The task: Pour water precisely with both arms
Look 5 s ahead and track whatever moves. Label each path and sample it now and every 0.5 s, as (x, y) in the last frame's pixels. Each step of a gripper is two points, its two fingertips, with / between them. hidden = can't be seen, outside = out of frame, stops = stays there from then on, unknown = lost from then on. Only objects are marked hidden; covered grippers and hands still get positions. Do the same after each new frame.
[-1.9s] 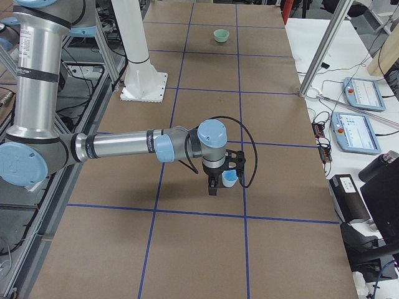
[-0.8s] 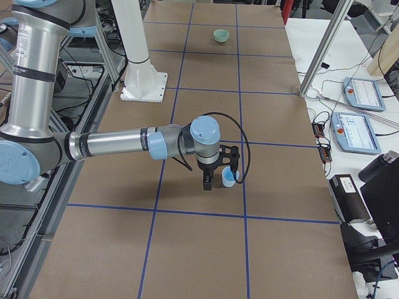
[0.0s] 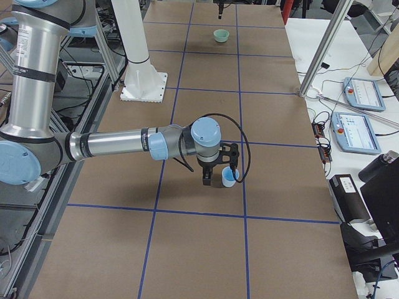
pale green bowl: (221, 35) (221, 35) (221, 35) (222, 41) (222, 52) (222, 63) (223, 71) (223, 79) (223, 85) stops
robot's left gripper: (220, 16)/(220, 21) (221, 23)/(221, 27) (223, 29)/(223, 34) (222, 35)/(221, 37) (222, 36)/(222, 36) (221, 57)/(221, 57) (220, 77)/(220, 77) (220, 81)/(220, 81) (220, 81)/(220, 82) (220, 77)/(223, 80) (223, 71)/(226, 75)
robot's right gripper: (210, 160)/(208, 181) (209, 158)/(208, 179) (210, 158)/(208, 179) (210, 157)/(208, 178) (210, 157)/(208, 178) (210, 157)/(209, 178) (211, 156)/(210, 177) (211, 156)/(210, 177) (212, 156)/(210, 177) (213, 154)/(212, 175) (212, 153)/(216, 172)

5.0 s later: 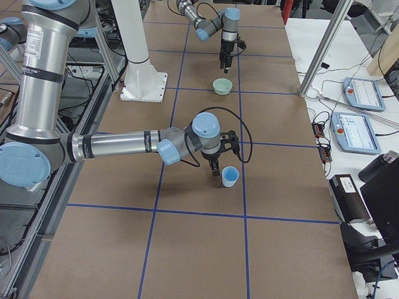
robot's right gripper: (212, 153)/(216, 172) (208, 166)/(217, 182) (210, 177)/(220, 193) (214, 176)/(224, 191) (217, 173)/(228, 188) (217, 171)/(228, 186) (219, 171)/(229, 185) (220, 170)/(231, 184) (223, 169)/(234, 183) (226, 169)/(237, 183) (230, 168)/(238, 179)

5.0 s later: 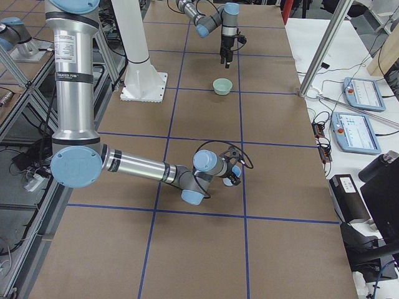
light blue cup: (232, 176) (239, 150) (246, 124) (237, 103) (230, 84) (229, 81) (229, 78) stops
robot's left gripper: (223, 65)/(227, 69) (224, 65)/(228, 68) (227, 57)/(231, 60) (230, 41)/(233, 43) (231, 36)/(234, 39) stops
robot's right gripper: (230, 168)/(238, 179) (237, 155)/(246, 164) (244, 119)/(251, 128) (238, 92)/(244, 100) (229, 79)/(236, 84) (226, 82)/(235, 82) (224, 82)/(234, 79) (225, 81)/(235, 77) (225, 83)/(235, 78) (224, 83)/(233, 78) (224, 81)/(233, 75)

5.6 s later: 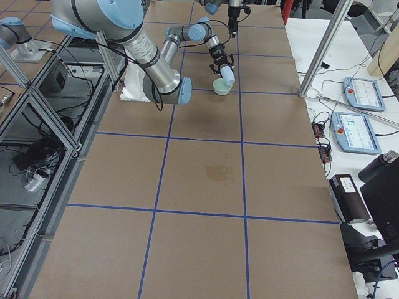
light blue cup: (228, 75) (228, 93) (228, 111) (228, 129) (226, 147) (225, 163) (226, 170) (225, 172) stops
robot's right gripper: (224, 79)/(233, 74) (225, 88)/(235, 85) (229, 102)/(239, 102) (228, 125)/(236, 130) (223, 147)/(228, 156) (228, 158)/(230, 170) (228, 165)/(230, 177) (228, 167)/(230, 179) (227, 166)/(229, 182) stops

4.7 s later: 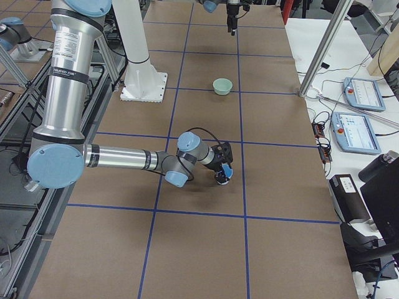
pale green bowl: (223, 86) (223, 86) (223, 86) (223, 86) (223, 86) (223, 86) (226, 76) (224, 57) (219, 32) stops
robot's left gripper: (230, 35)/(233, 37) (230, 37)/(233, 40) (225, 58)/(229, 62) (224, 73)/(227, 79) (221, 79)/(223, 85) (222, 83)/(222, 83) (226, 63)/(226, 63) (222, 39)/(222, 39) (221, 30)/(221, 30) (220, 29)/(220, 29) (221, 27)/(220, 28)
robot's right gripper: (226, 163)/(228, 180) (227, 164)/(230, 181) (228, 169)/(231, 188) (225, 179)/(229, 199) (225, 178)/(229, 199) (225, 178)/(230, 199) (225, 178)/(230, 198) (226, 177)/(232, 197) stops

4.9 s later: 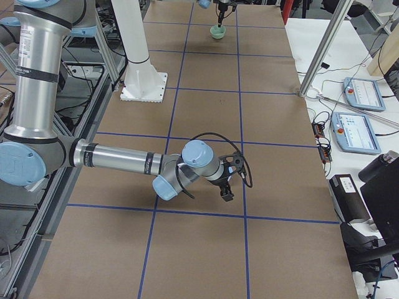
robot's left gripper: (221, 28)/(220, 30) (226, 16)/(225, 19) (229, 3)/(227, 6) outside outside stops

